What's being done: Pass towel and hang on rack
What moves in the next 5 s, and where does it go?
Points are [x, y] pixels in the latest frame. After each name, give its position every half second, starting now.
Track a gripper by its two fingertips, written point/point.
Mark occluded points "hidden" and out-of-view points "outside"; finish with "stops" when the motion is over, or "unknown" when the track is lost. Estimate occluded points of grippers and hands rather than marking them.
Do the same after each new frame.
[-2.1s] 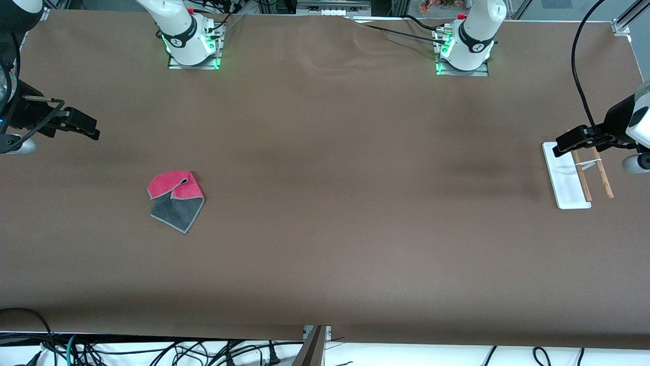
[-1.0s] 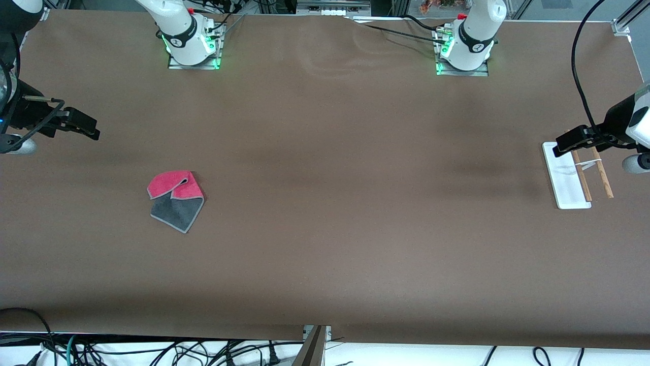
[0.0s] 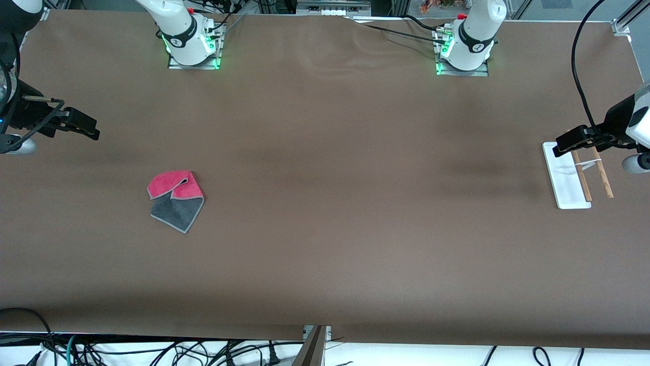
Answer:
robot's left gripper: [556, 151]/[596, 145] [556, 151]/[596, 145] [556, 151]/[596, 145] [556, 151]/[596, 145] [556, 151]/[596, 145] [556, 151]/[596, 145] [556, 151]/[596, 145] [556, 151]/[596, 145] [560, 152]/[600, 145] [587, 156]/[627, 146] [589, 156]/[628, 146]
robot's right gripper: [55, 134]/[96, 136] [58, 136]/[98, 139] [57, 136]/[97, 139] [68, 144]/[106, 147] [82, 158]/[119, 160] [104, 172]/[138, 173] [130, 188]/[161, 188] [146, 198]/[175, 198] [151, 201]/[179, 202] [160, 195]/[186, 196] [162, 190]/[188, 191]

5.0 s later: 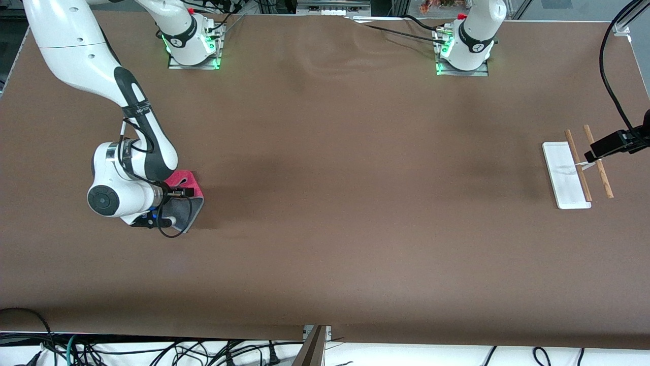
pink and grey towel: [177, 199] [179, 199] [180, 204] [195, 211] [233, 210] [286, 196] [321, 183] [337, 173] [353, 159] [361, 153] [361, 154]
robot's left gripper: [588, 156]/[628, 146] [588, 158]/[627, 148] [589, 158]/[628, 148] [589, 158]/[628, 148] [590, 159]/[628, 149] [590, 159]/[628, 149] [563, 168]/[600, 160] [512, 172]/[546, 170] [433, 190]/[453, 183] [393, 205]/[412, 195] [395, 194]/[414, 182]
robot's right gripper: [163, 190]/[188, 190] [173, 189]/[182, 189] [176, 193]/[178, 193] [180, 203]/[181, 203] [224, 199]/[225, 198] [285, 181]/[287, 181] [315, 168]/[316, 167] [329, 158]/[331, 157] [345, 144]/[346, 143] [353, 137]/[354, 136] [352, 139]/[354, 139]

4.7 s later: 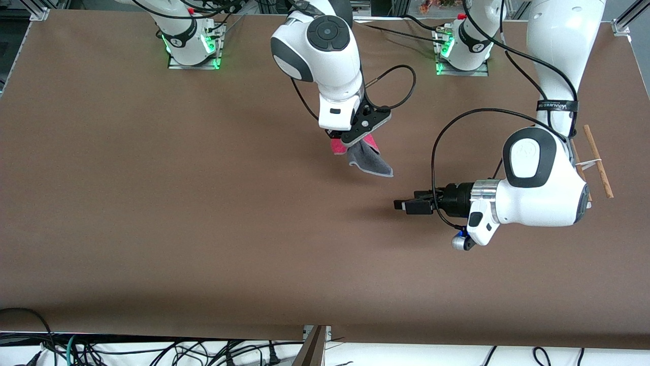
pink and grey towel: [361, 154] [361, 155] [361, 155] [361, 155] [361, 155] [360, 153] [365, 170] [387, 182] [431, 186] [491, 182] [538, 176]
robot's left gripper: [395, 203]/[414, 192] [393, 184]/[413, 172] [384, 179]/[403, 164] [377, 175]/[397, 159] [372, 169]/[390, 155] [376, 161]/[379, 159] [383, 161]/[384, 160] [407, 173]/[407, 173] [452, 174]/[453, 173] [516, 165]/[516, 165] [565, 160]/[565, 160]
robot's right gripper: [352, 138]/[354, 137] [353, 140]/[354, 140] [353, 140]/[354, 140] [353, 140]/[354, 140] [353, 140]/[354, 140] [353, 141]/[354, 140] [350, 143]/[355, 140] [336, 151]/[362, 134] [309, 169]/[339, 154] [242, 196]/[279, 187] [153, 216]/[195, 217]

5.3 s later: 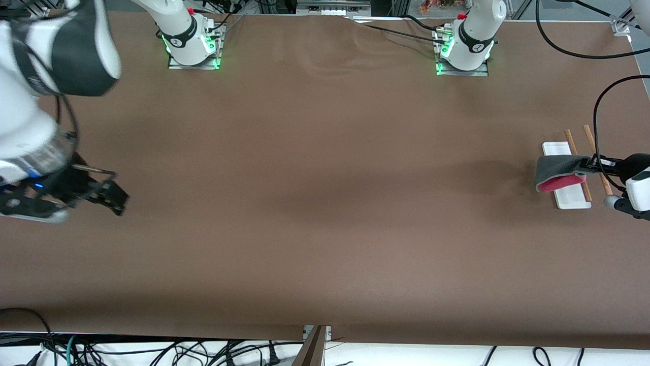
pink and grey towel: [561, 173] [579, 170] [587, 168] [590, 167] [592, 166] [582, 168] stops
robot's left gripper: [586, 155]/[587, 156] [615, 148]/[615, 149] [632, 146]/[633, 146] [649, 144]/[649, 144] outside outside outside [639, 155]/outside [602, 151]/[643, 158] [559, 132]/[599, 132] [553, 136]/[592, 132]
robot's right gripper: [78, 204]/[121, 212] [20, 149]/[60, 164] [31, 129]/[72, 137] [37, 128]/[77, 133] [36, 135]/[77, 139] [36, 137]/[77, 140] [37, 137]/[78, 140] [36, 138]/[77, 141] [32, 138]/[74, 141] [34, 138]/[76, 141] [37, 138]/[80, 141]

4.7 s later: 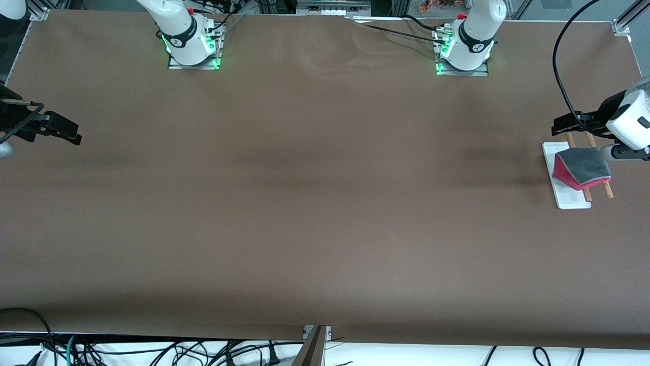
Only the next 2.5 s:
robot's left gripper: [556, 128]/[595, 126] [551, 138]/[590, 135] [550, 135]/[591, 133] [549, 137]/[590, 136] [544, 137]/[584, 136] [545, 137]/[584, 136]

